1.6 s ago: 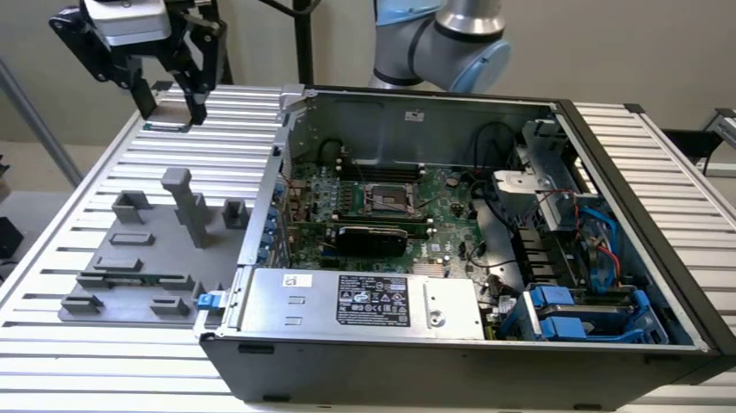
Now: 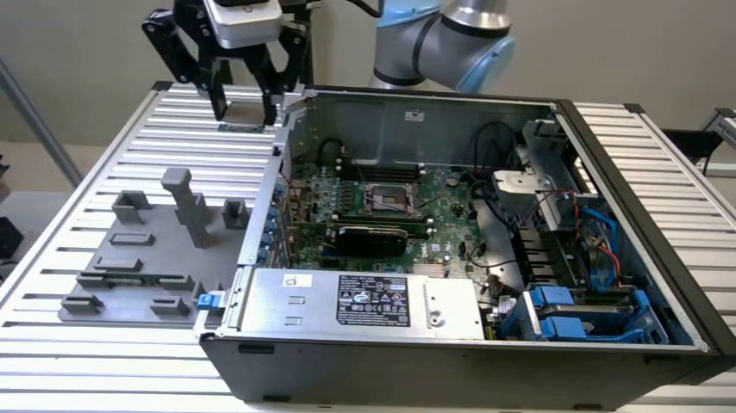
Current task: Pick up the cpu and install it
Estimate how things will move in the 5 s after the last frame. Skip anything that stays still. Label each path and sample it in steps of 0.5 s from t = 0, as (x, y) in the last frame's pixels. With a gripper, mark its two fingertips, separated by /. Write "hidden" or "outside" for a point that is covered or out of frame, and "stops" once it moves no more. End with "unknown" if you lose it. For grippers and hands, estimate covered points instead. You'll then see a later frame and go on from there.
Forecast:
silver square CPU: (243, 118) (266, 118) (289, 118) (312, 118) (334, 118) (354, 118) (371, 118) (384, 117) (395, 117) (399, 117) (401, 117)
gripper: (270, 122)/(227, 119) (292, 122)/(250, 119) (315, 122)/(274, 119) (336, 123)/(296, 120) (356, 123)/(317, 120) (373, 123)/(336, 121) (389, 123)/(354, 121) (403, 123)/(368, 121) (412, 121)/(379, 119) (417, 121)/(385, 119) (417, 121)/(385, 119)

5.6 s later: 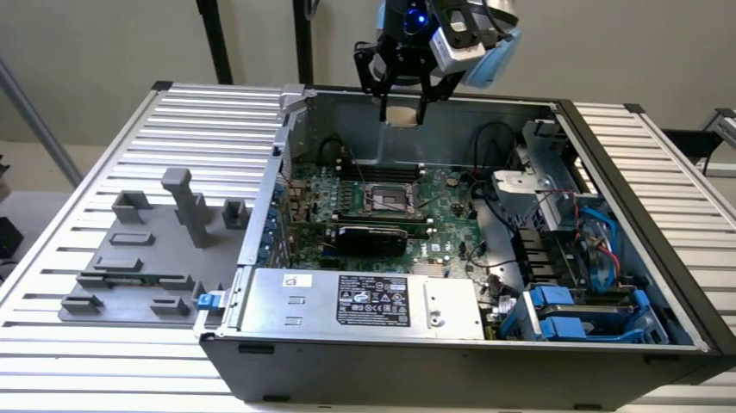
silver square CPU: (401, 117) (401, 117) (401, 118) (401, 119) (401, 121) (401, 122) (401, 126) (401, 129) (400, 133) (400, 137) (399, 142)
gripper: (417, 121)/(385, 119) (417, 122)/(385, 119) (417, 123)/(385, 119) (417, 125)/(386, 119) (418, 127)/(387, 120) (417, 129)/(387, 121) (417, 133)/(388, 123) (417, 137)/(389, 126) (416, 142)/(390, 129) (415, 147)/(391, 133) (413, 152)/(392, 136)

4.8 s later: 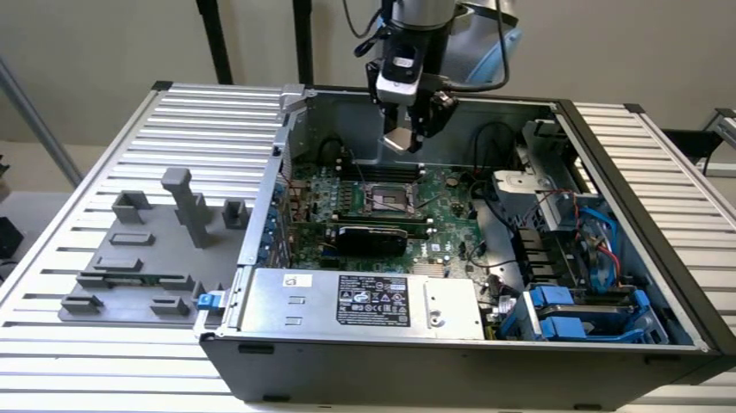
silver square CPU: (399, 140) (399, 144) (399, 148) (399, 151) (399, 155) (398, 160) (398, 164) (397, 167) (397, 171) (395, 175) (394, 179)
gripper: (414, 150)/(391, 135) (413, 154)/(392, 139) (411, 159)/(393, 142) (410, 163)/(394, 146) (409, 168)/(395, 150) (407, 173)/(396, 154) (405, 177)/(397, 158) (403, 181)/(398, 162) (402, 186)/(399, 166) (399, 190)/(398, 170) (394, 193)/(393, 173)

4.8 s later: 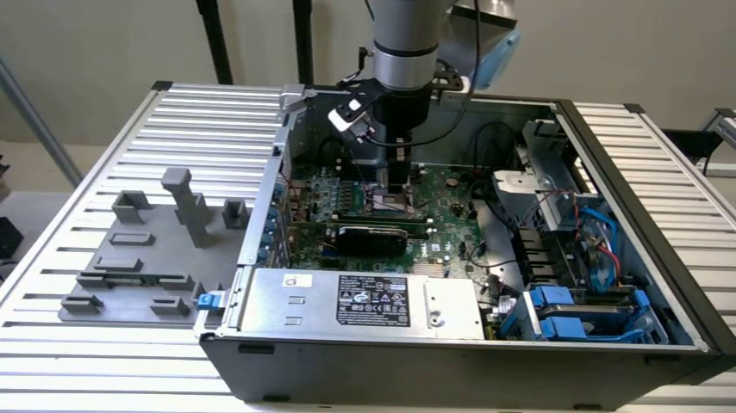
silver square CPU: (394, 178) (394, 181) (393, 185) (392, 188) stops
gripper: (395, 192)/(394, 172) (393, 194)/(392, 175) (392, 198)/(391, 178) (391, 202)/(390, 182) (391, 205)/(390, 185) stops

